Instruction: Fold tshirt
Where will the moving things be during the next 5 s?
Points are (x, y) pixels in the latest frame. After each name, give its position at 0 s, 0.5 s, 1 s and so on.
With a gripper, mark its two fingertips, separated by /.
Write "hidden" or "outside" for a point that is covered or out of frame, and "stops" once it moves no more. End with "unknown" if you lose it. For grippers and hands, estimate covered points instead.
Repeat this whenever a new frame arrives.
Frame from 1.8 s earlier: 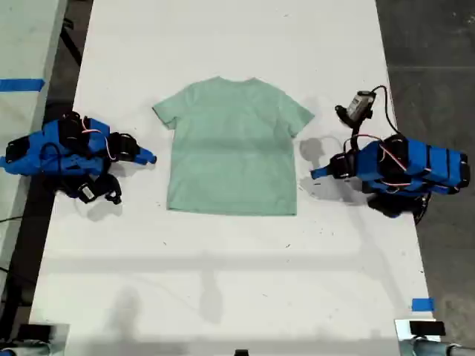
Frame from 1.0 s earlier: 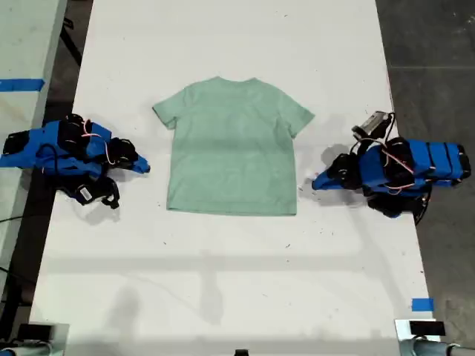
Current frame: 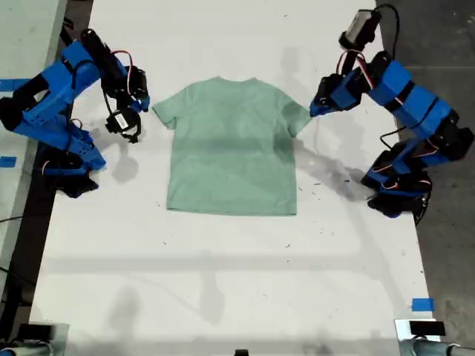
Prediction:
left gripper: (147, 110)/(143, 111) (148, 94)/(145, 96) (149, 85)/(146, 87) (150, 86)/(147, 88) (152, 87)/(149, 89) (154, 89)/(150, 91) (155, 91)/(151, 93) (158, 92)/(154, 95) (158, 93)/(154, 95) (163, 94)/(154, 98) (187, 100)/(159, 108)
right gripper: (310, 113)/(313, 116) (307, 96)/(316, 98) (299, 91)/(316, 92) (289, 106)/(313, 107) (295, 115)/(309, 115) (300, 108)/(304, 108) (287, 101)/(291, 101) (245, 114)/(249, 115) (239, 115)/(258, 119) (238, 118)/(271, 124) (240, 135)/(274, 139)

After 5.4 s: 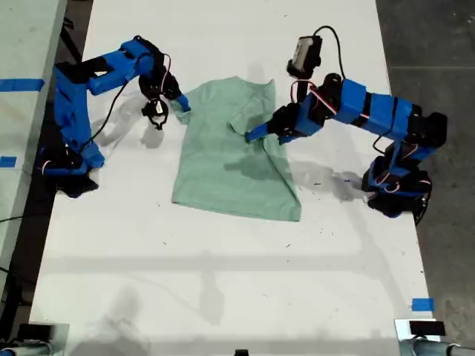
green t-shirt: (232, 149) (229, 147) (221, 143) (222, 143) (224, 145) (224, 145) (224, 145) (224, 145) (229, 144) (233, 145) (234, 145)
left gripper: (188, 111)/(165, 115) (182, 105)/(173, 110) (176, 94)/(172, 96) (204, 89)/(200, 91) (232, 106)/(212, 105) (220, 109)/(193, 106) (188, 140)/(161, 136) (186, 150)/(158, 146) stops
right gripper: (246, 139)/(280, 143) (249, 140)/(283, 144) (252, 141)/(284, 146) (256, 142)/(288, 147) (259, 143)/(291, 149) (260, 145)/(292, 151) (263, 155)/(295, 158) (267, 173)/(298, 171) (279, 180)/(292, 179) (279, 179)/(283, 178) (268, 177)/(272, 177)

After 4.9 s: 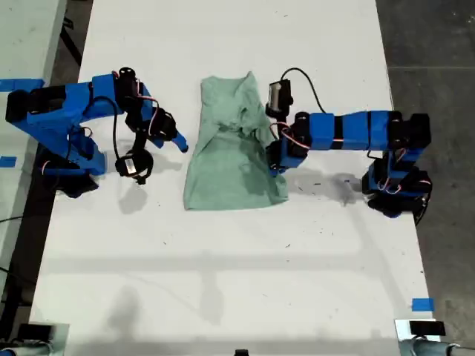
green t-shirt: (235, 145) (231, 146) (229, 146) (229, 146) (228, 146) (224, 147) (211, 151) (216, 149) stops
left gripper: (186, 151)/(160, 147) (186, 151)/(161, 147) (186, 151)/(161, 148) (186, 156)/(160, 152) (186, 165)/(167, 163) (185, 173)/(174, 173) (169, 164)/(165, 165) (202, 163)/(198, 164) (226, 177)/(209, 177) (206, 165)/(177, 161) (191, 166)/(163, 163)
right gripper: (272, 174)/(275, 174) (251, 187)/(261, 187) (231, 188)/(264, 188) (241, 177)/(277, 179) (253, 171)/(290, 174) (261, 168)/(296, 173) (260, 168)/(295, 174) (260, 168)/(295, 174) (262, 171)/(296, 175) (262, 171)/(295, 176) (252, 175)/(286, 179)

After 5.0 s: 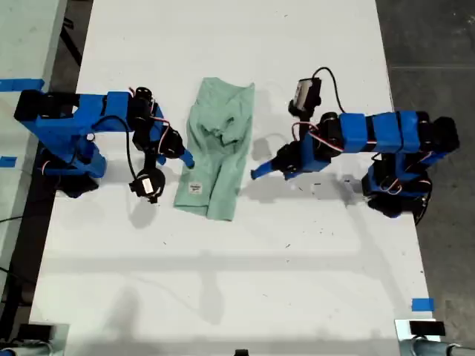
green t-shirt: (216, 149) (216, 149) (216, 149) (219, 148) (222, 148) (225, 148) (228, 142) (230, 129) (231, 122) stops
left gripper: (191, 166)/(163, 163) (200, 182)/(174, 178) (202, 189)/(181, 187) (197, 189)/(192, 190) (205, 180)/(201, 181) (213, 170)/(209, 172) (218, 151)/(209, 153) (218, 118)/(197, 120) (206, 107)/(184, 109) (176, 129)/(169, 131) (155, 155)/(151, 158)
right gripper: (252, 175)/(286, 179) (221, 191)/(254, 190) (219, 200)/(246, 198) (236, 198)/(241, 199) (241, 185)/(246, 186) (247, 172)/(251, 173) (249, 150)/(258, 152) (246, 114)/(267, 118) (261, 102)/(283, 106) (302, 126)/(308, 130) (314, 165)/(316, 168)

